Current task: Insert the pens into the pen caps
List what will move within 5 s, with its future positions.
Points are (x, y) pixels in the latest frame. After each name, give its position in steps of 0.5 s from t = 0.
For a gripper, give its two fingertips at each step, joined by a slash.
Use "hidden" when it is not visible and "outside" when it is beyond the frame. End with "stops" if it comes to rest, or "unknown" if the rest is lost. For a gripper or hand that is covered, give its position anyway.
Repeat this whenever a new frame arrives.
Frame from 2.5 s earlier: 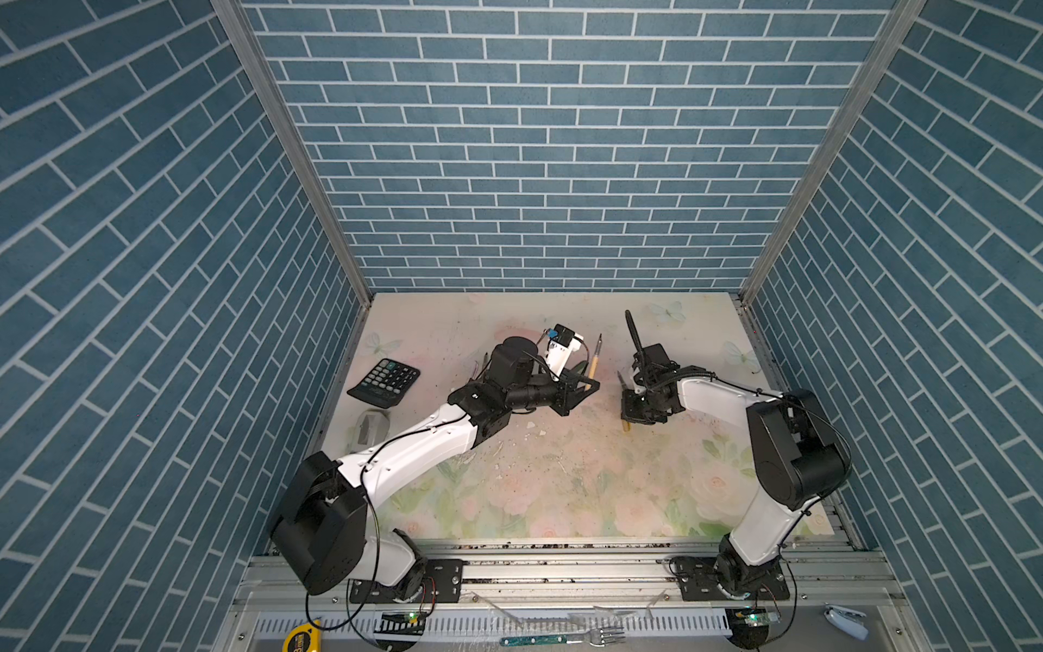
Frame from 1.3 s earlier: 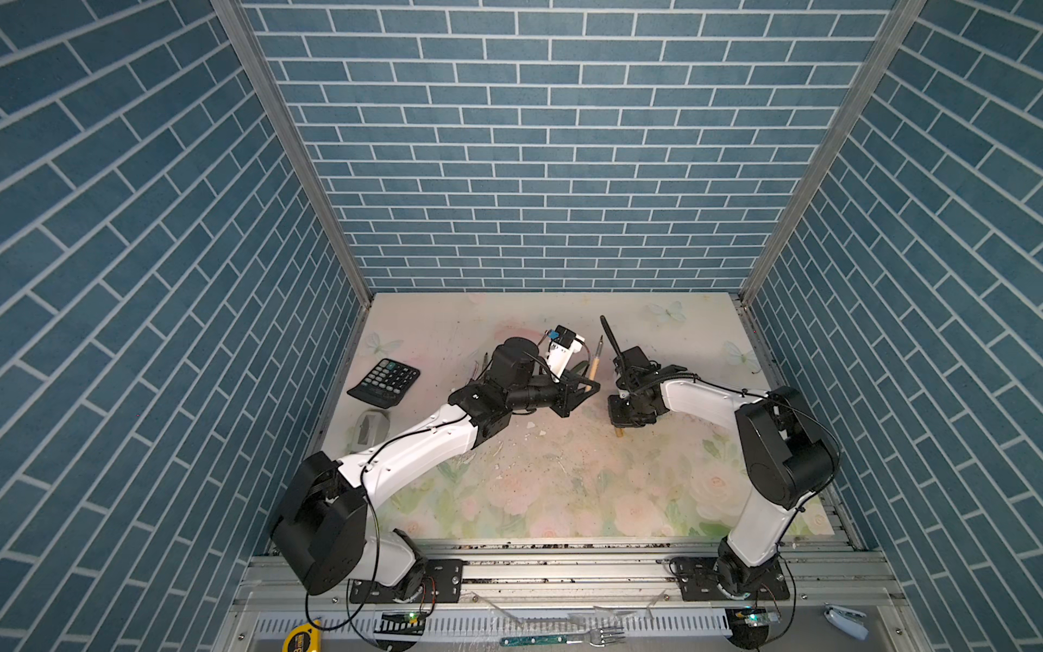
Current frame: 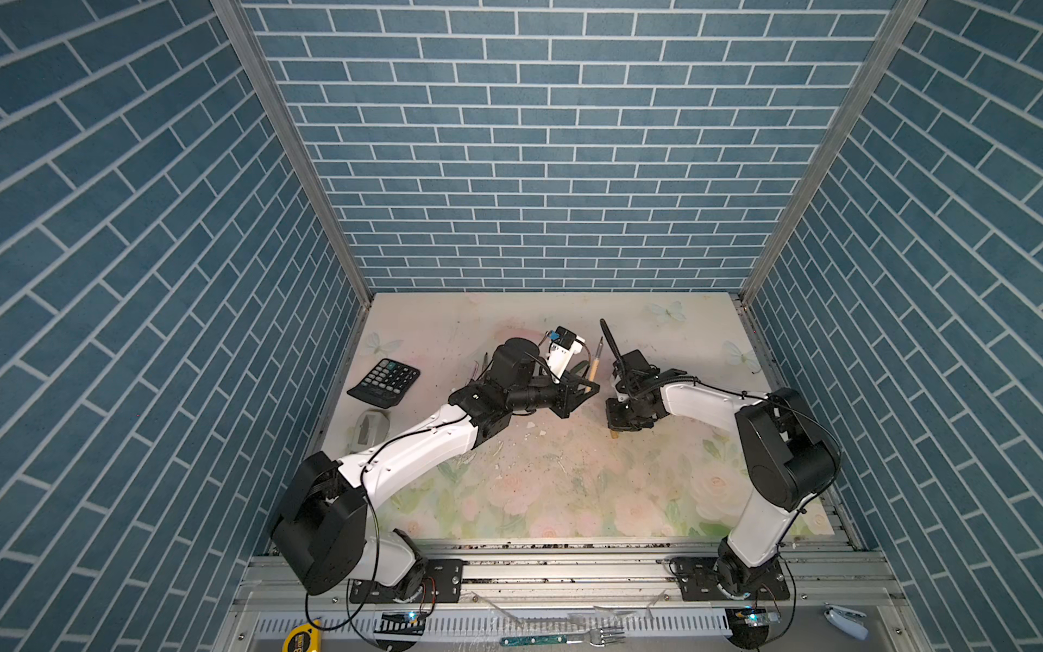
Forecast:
orange pen cap: (614, 427) (614, 425) (613, 380) (612, 334) (604, 315) (600, 321) (600, 328) (599, 334) (596, 337) (592, 342) (588, 341)
robot's right gripper: (608, 426)/(615, 426) (610, 422)/(615, 422) (622, 366)/(626, 366) (614, 325)/(618, 325) (602, 310)/(605, 309) (598, 317)/(602, 317) (598, 325)/(601, 325) (595, 334)/(598, 334) (594, 336)/(597, 336) (582, 352)/(586, 351) (581, 376)/(588, 374)

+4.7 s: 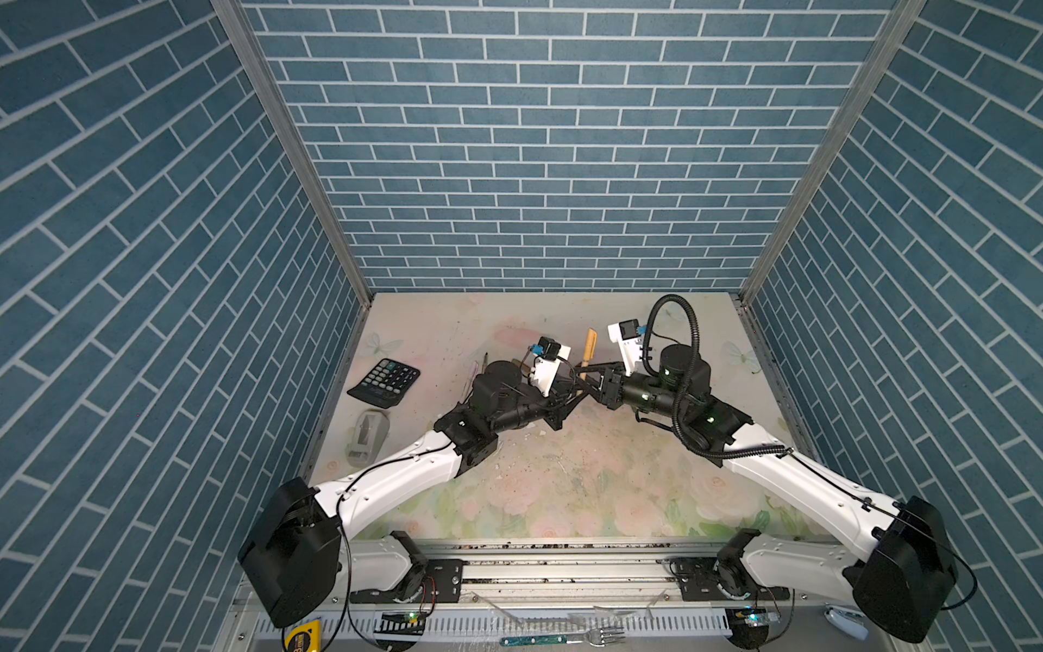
orange pen: (585, 367) (582, 362) (581, 362) (582, 363) (583, 365) (583, 365) (576, 371) (567, 377) (561, 378) (557, 365) (547, 334)
orange pen cap: (590, 344) (587, 339) (586, 339) (586, 341) (588, 344) (588, 344) (581, 350) (573, 356) (567, 357) (561, 345) (547, 311)
robot's left gripper: (588, 386)/(591, 388) (586, 380)/(588, 382) (583, 377)/(586, 380) (584, 380)/(587, 383) (586, 383)/(589, 385) (587, 384)/(589, 386) (580, 388)/(582, 391) (566, 393)/(569, 395) (559, 397)/(561, 399) (557, 372)/(559, 374) (557, 352)/(559, 353)
robot's right gripper: (572, 371)/(578, 369) (591, 376)/(600, 372) (613, 350)/(621, 347) (600, 323)/(611, 318) (587, 315)/(597, 309) (584, 331)/(588, 328) (579, 339)/(582, 338) (568, 348)/(570, 347) (559, 354)/(562, 353) (555, 353)/(565, 348) (564, 341)/(576, 333)

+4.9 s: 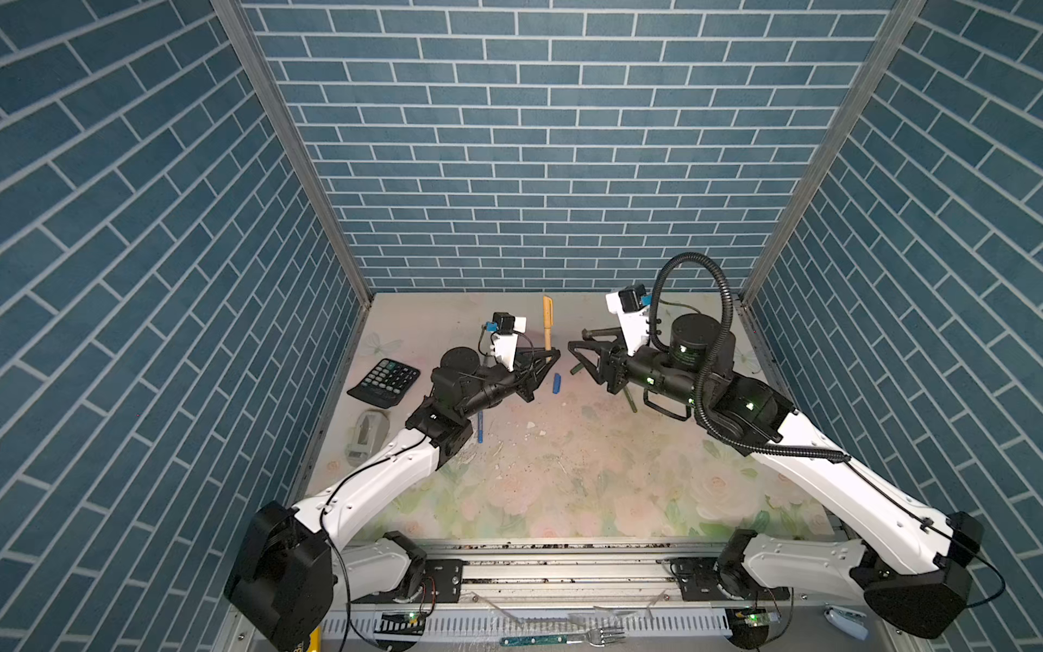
orange pen: (548, 334) (547, 333) (546, 333) (548, 326) (619, 316) (658, 377) stops
orange pen cap: (548, 311) (547, 310) (546, 308) (548, 303) (603, 271) hidden (654, 365) stops
robot's left gripper: (557, 352)/(559, 353) (557, 352)/(559, 353) (557, 349)/(559, 351) (548, 344)/(566, 355) (527, 336)/(554, 347) (529, 339)/(556, 349) (531, 341)/(557, 351) (509, 344)/(542, 344) (536, 353)/(561, 355) (545, 360)/(569, 363) (543, 359)/(568, 362)
robot's right gripper: (569, 345)/(583, 335) (545, 347)/(552, 342) (542, 342)/(547, 338) (545, 333)/(548, 331) (623, 330)/(627, 328) (653, 376)/(657, 376) (644, 374)/(657, 373) (620, 359)/(634, 356) (620, 388)/(632, 384) stops

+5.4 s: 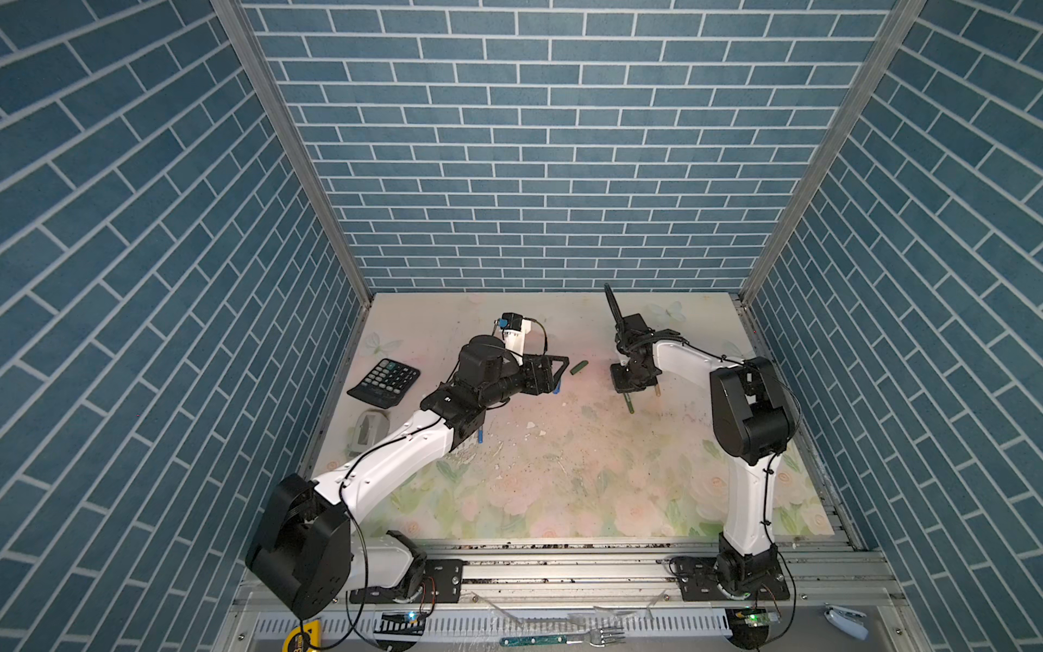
green pen: (626, 393) (608, 365) (592, 346) (583, 347) (577, 346) (562, 338) (547, 331) stops
robot's left gripper: (543, 359)/(568, 361) (560, 357)/(579, 363) (576, 370)/(591, 377) (578, 372)/(587, 376) (581, 371)/(584, 372) (558, 357)/(561, 358) (548, 350)/(552, 351) (552, 353)/(555, 355) stops
robot's right gripper: (621, 389)/(624, 388) (606, 361)/(609, 360) (589, 341)/(591, 341) (579, 349)/(582, 349) (575, 347)/(578, 346) (588, 337)/(602, 338) (596, 363)/(614, 367) (581, 358)/(601, 362) (580, 363)/(595, 365) (580, 368)/(594, 369) (584, 378)/(599, 378)

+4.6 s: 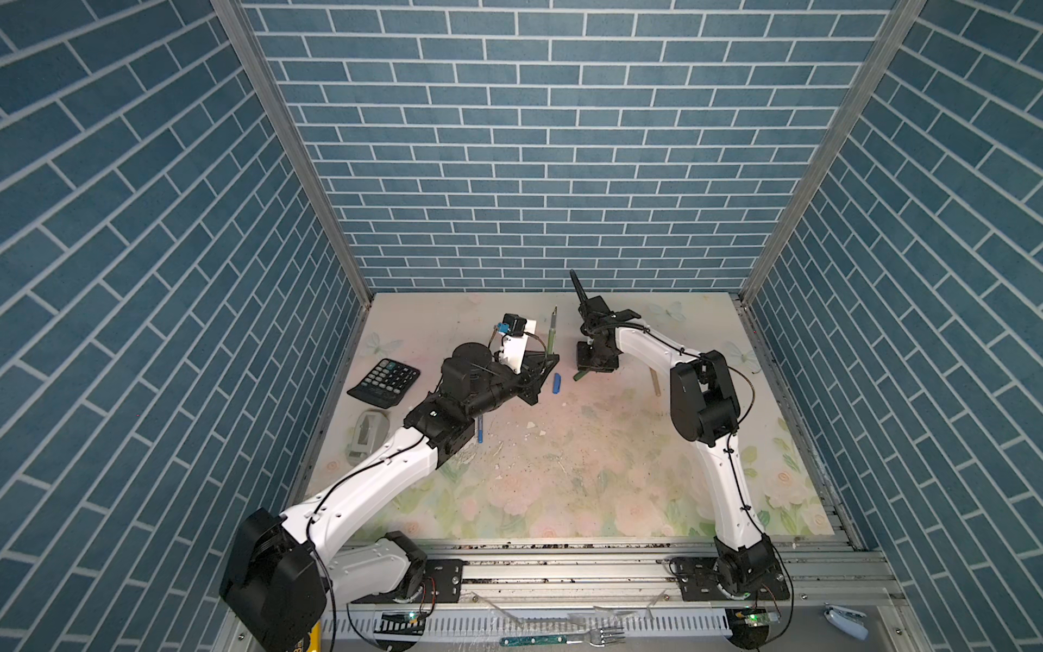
green pen cap: (582, 373) (585, 375) (588, 377) (588, 377) (588, 377) (588, 377) (584, 377) (583, 377) (583, 377) (582, 371) (593, 339)
robot's right gripper: (578, 369)/(594, 370) (584, 380)/(599, 380) (583, 365)/(592, 364) (583, 369)/(591, 368) (585, 376)/(592, 375) (582, 378)/(589, 377) (576, 376)/(585, 375) (578, 375)/(585, 375) (576, 376)/(582, 375) (574, 376)/(578, 375) (588, 340)/(593, 340)

